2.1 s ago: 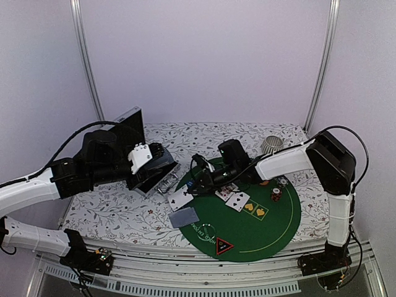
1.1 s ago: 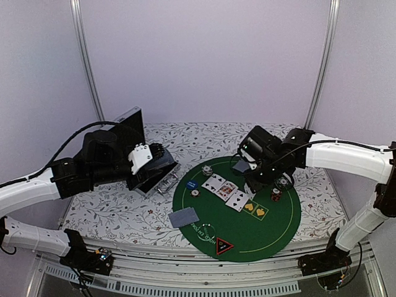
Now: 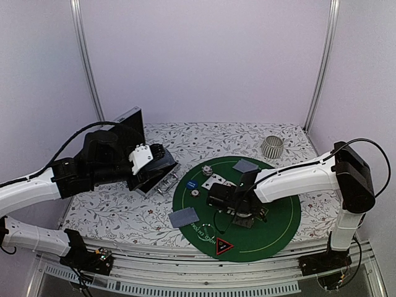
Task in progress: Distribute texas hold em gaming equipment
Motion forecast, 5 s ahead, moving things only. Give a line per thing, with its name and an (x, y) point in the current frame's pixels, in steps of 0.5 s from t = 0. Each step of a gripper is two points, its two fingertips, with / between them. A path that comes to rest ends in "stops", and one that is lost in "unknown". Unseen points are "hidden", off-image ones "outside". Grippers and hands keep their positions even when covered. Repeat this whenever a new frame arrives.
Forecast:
blue-backed playing card: (160, 160) (160, 160) (160, 160) (160, 160) (160, 160) (161, 161) (161, 162) (161, 162) (161, 162) (164, 160) (168, 156)
robot's right gripper: (246, 212)/(246, 212) (247, 218)/(247, 218) (249, 216)/(249, 215) (247, 215)/(248, 213) (238, 221)/(247, 196) (197, 145)/(215, 135) (160, 154)/(175, 148) (162, 160)/(178, 154) (168, 159)/(184, 151) (171, 154)/(176, 152) (175, 148)/(176, 148)

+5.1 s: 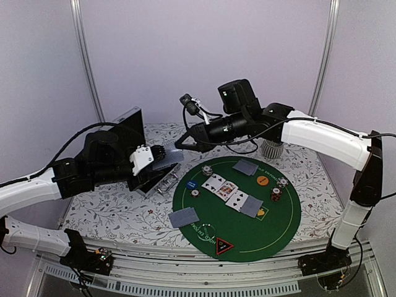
blue-backed playing card: (168, 155) (193, 155) (233, 194) (264, 224) (270, 223) (269, 216) (267, 214) stops
robot's right gripper: (177, 145)/(177, 145) (216, 123)/(216, 123) (249, 186)/(249, 185) (268, 219)/(268, 218) (269, 212)/(269, 212) (270, 207)/(270, 206) (267, 204)/(267, 204) (266, 205)/(266, 204) (266, 205)/(268, 199) (244, 156)/(261, 139) (182, 150)/(192, 150)

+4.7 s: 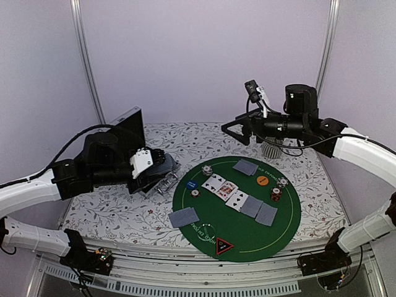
deck of blue-backed cards: (161, 165) (161, 166) (161, 168) (163, 174) (194, 191) (236, 211) (252, 227) (253, 235) (254, 238) stops
robot's left gripper: (161, 165)/(165, 177) (161, 165)/(165, 178) (161, 165)/(165, 177) (160, 163)/(166, 187) (162, 163)/(168, 190) (160, 160)/(168, 186) (160, 159)/(168, 186) (160, 160)/(168, 186) (161, 160)/(168, 187) (161, 160)/(169, 187) (155, 149)/(167, 174)
robot's right gripper: (221, 130)/(234, 122) (168, 152)/(176, 153) (157, 164)/(162, 165) (161, 169)/(161, 169) (190, 177)/(191, 177) (239, 213)/(240, 214) (256, 228)/(258, 229) (253, 235)/(255, 236) (256, 237)/(264, 241) (255, 219)/(276, 226) (248, 128)/(267, 131)

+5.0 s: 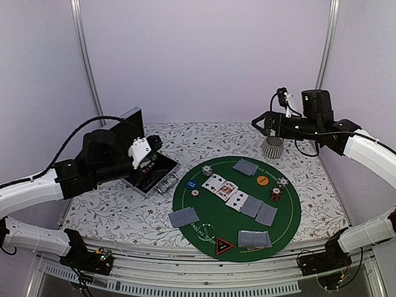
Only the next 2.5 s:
robot's left gripper: (153, 146)/(166, 170) (80, 125)/(104, 124) (66, 147)/(88, 140) (76, 153)/(98, 147) (82, 153)/(104, 149) (84, 156)/(106, 154)
robot's right gripper: (253, 123)/(272, 126) (318, 133)/(335, 139) (311, 159)/(328, 161) (307, 153)/(324, 151) (298, 155)/(316, 151) (298, 155)/(316, 151)

